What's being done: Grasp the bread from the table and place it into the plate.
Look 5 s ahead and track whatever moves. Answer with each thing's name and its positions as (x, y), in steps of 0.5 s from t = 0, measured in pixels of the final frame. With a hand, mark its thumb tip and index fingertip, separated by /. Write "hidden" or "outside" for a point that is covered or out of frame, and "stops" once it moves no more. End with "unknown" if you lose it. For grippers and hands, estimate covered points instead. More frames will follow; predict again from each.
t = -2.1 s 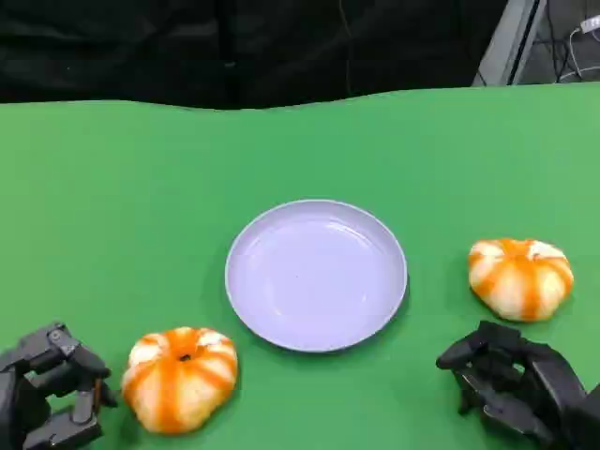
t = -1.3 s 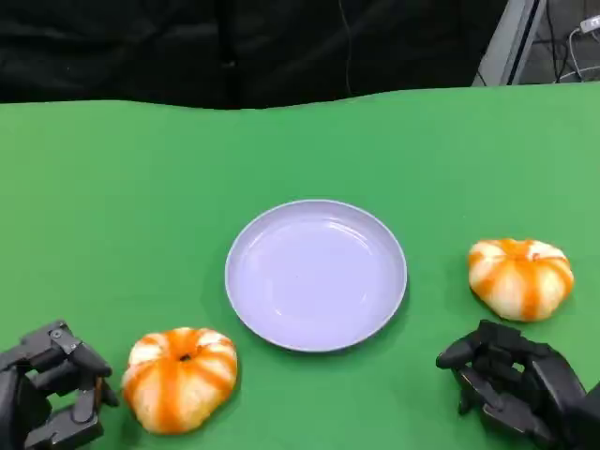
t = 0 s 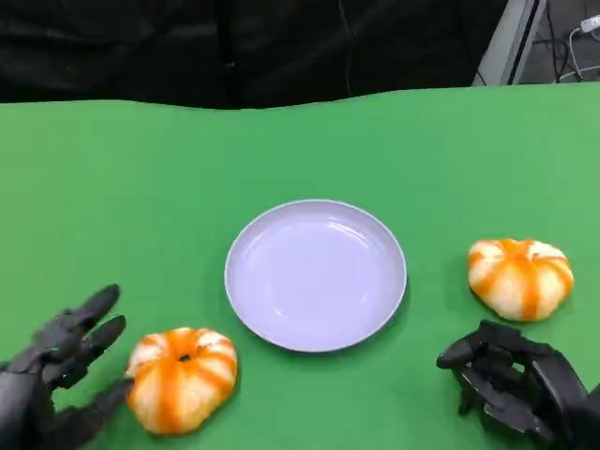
orange-striped bread bun: (180, 380) (180, 380) (184, 375) (194, 357) (195, 354) (193, 353) (190, 358) (190, 369) (197, 357) (207, 331) (220, 307)
left robot hand: (130, 382)/(116, 289) (182, 430)/(175, 317) (196, 438)/(198, 328) (199, 409)/(215, 316) (202, 401)/(217, 315) (201, 394)/(216, 318) (198, 395)/(211, 333) (199, 409)/(208, 349) (206, 401)/(214, 336) (217, 375)/(225, 311) (230, 350)/(238, 289)

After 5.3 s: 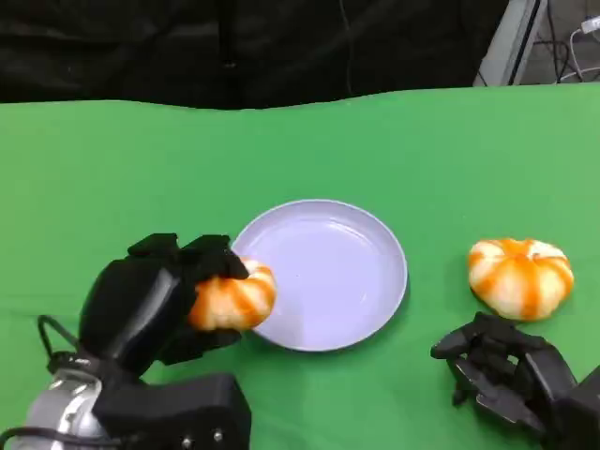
orange-striped bread bun: (228, 292) (255, 286) (283, 280) (310, 274) (310, 274) (310, 275) (307, 285) (304, 295) (302, 304) stops
left robot hand: (238, 336)/(246, 276) (264, 328)/(273, 269) (289, 320)/(300, 262) (315, 312)/(327, 256) (313, 309)/(331, 255) (311, 306)/(335, 255) (314, 294)/(328, 231) (317, 282)/(321, 206) (305, 269)/(304, 184) (237, 257)/(248, 174) (189, 256)/(209, 176)

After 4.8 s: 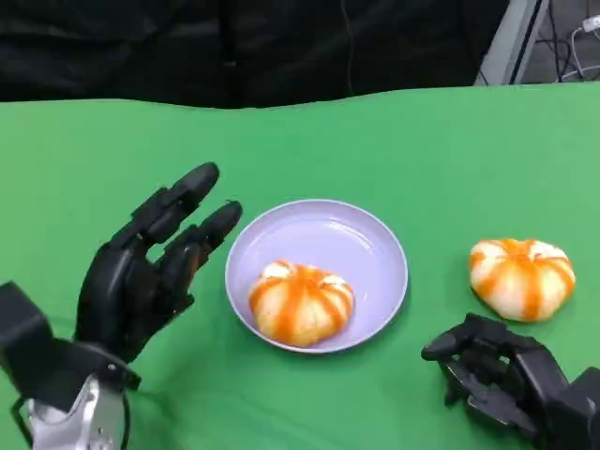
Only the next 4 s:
left robot hand: (196, 249)/(215, 168) (178, 266)/(200, 188) (103, 323)/(129, 246) (63, 353)/(95, 267) (62, 360)/(80, 278) (74, 364)/(72, 287) (83, 364)/(74, 290) (93, 372)/(116, 346) (94, 381)/(129, 380)

